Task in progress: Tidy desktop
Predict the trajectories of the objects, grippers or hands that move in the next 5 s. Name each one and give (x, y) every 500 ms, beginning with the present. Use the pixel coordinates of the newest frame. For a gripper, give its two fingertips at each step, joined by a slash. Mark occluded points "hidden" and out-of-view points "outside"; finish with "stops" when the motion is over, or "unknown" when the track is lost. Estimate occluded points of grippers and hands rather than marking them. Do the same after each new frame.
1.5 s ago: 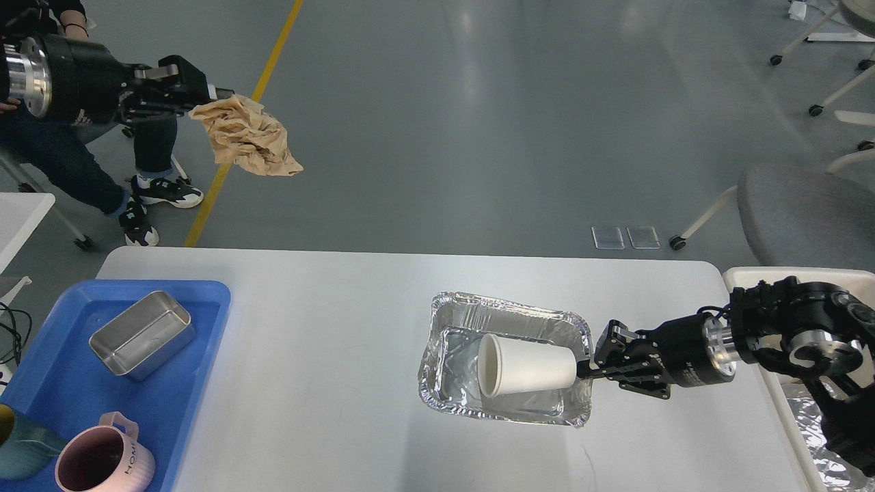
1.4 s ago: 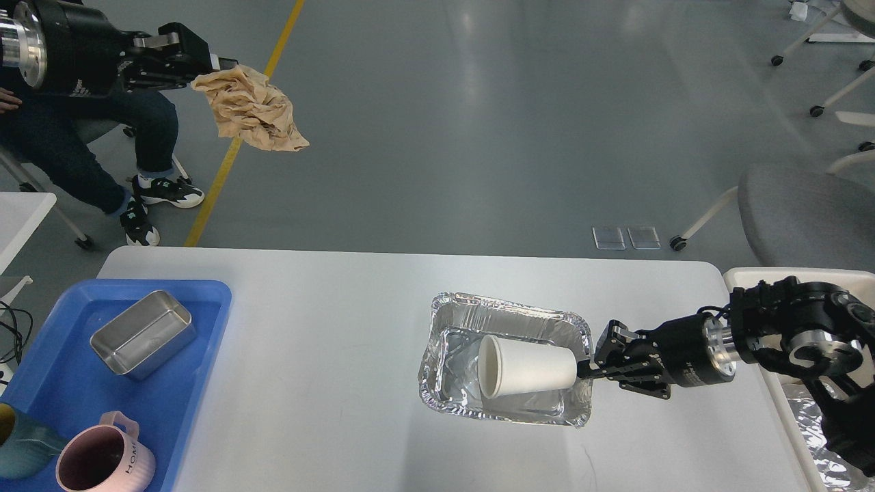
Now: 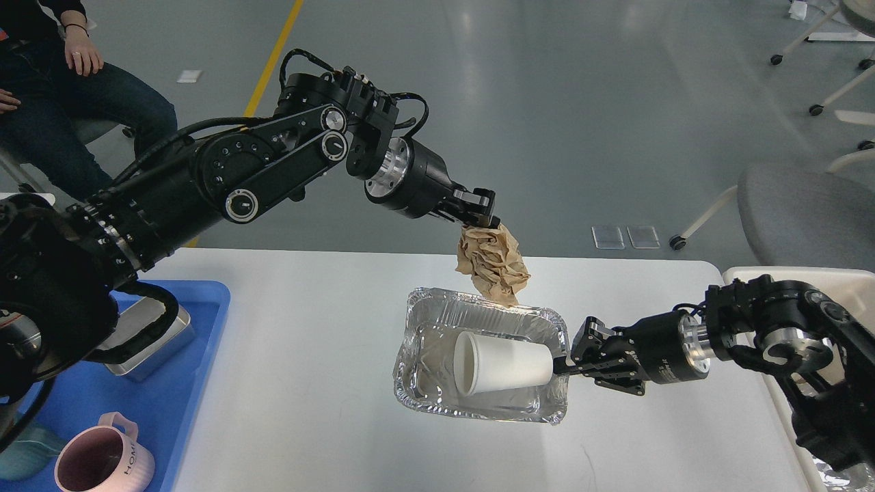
crumpled brown paper: (492, 262) (484, 296) (494, 304) (503, 298) (511, 295) (527, 278) (576, 254) (633, 235) (705, 256) (767, 298) (828, 329)
aluminium foil tray: (481, 357) (481, 357) (481, 353) (485, 347) (489, 344) (501, 323) (541, 293) (585, 257) (633, 258) (688, 286) (752, 304)
white paper cup: (502, 364) (502, 364) (504, 370) (507, 365) (511, 362) (521, 342) (555, 312) (594, 279) (645, 285) (697, 315) (755, 328)
robot's left gripper: (497, 223)/(497, 223) (495, 257)/(488, 255) (504, 255)/(475, 250) (497, 215)/(448, 215) (432, 98)/(393, 131) outside/(301, 45) (176, 85)/(227, 132) (161, 119)/(216, 158) (194, 142)/(246, 176) (192, 146)/(244, 180) (190, 147)/(242, 182)
robot's right gripper: (550, 365)/(550, 365) (551, 364)/(551, 364) (552, 363)/(552, 363) (557, 354)/(557, 354) (559, 356)/(559, 356) (570, 341)/(570, 341) (606, 321)/(606, 321) (646, 298)/(646, 298) (698, 307)/(698, 307) (748, 345)/(748, 345) (803, 364)/(803, 364)

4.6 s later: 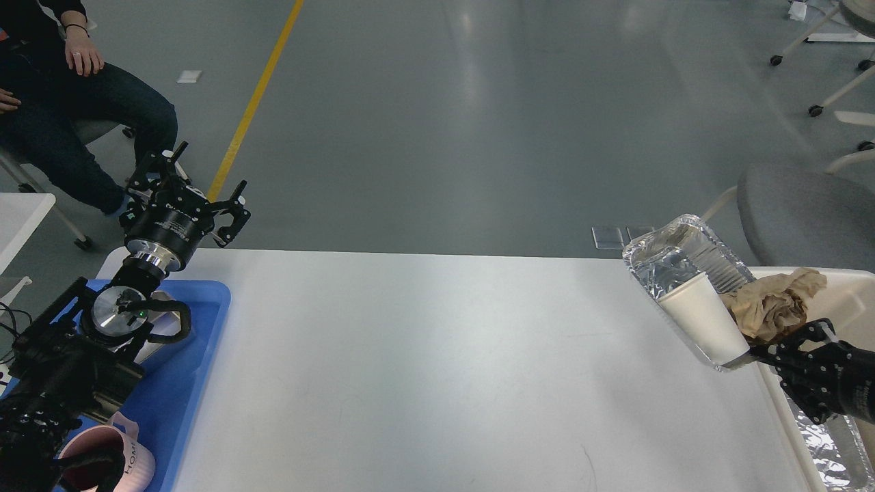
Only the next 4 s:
crumpled brown paper: (774, 303) (835, 332) hidden hidden hidden (838, 461) (838, 461) hidden (838, 461)
aluminium foil tray: (694, 290) (760, 306) (844, 332) (866, 347) (854, 376) (820, 417) (820, 417) hidden (820, 417)
white paper cup: (703, 318) (761, 329) (849, 350) (872, 363) (853, 382) (794, 413) (794, 413) hidden hidden
robot's left gripper: (192, 146)/(244, 181) (191, 147)/(242, 183) (190, 148)/(242, 183) (183, 151)/(235, 186) (180, 151)/(231, 186) (171, 147)/(223, 183) (150, 138)/(204, 175) (159, 143)/(212, 180) (179, 149)/(230, 185)
robot's right gripper: (752, 347)/(752, 347) (810, 367)/(810, 367) outside outside outside outside (842, 250)/(804, 302) (676, 216)/(633, 257) (663, 196)/(607, 216)

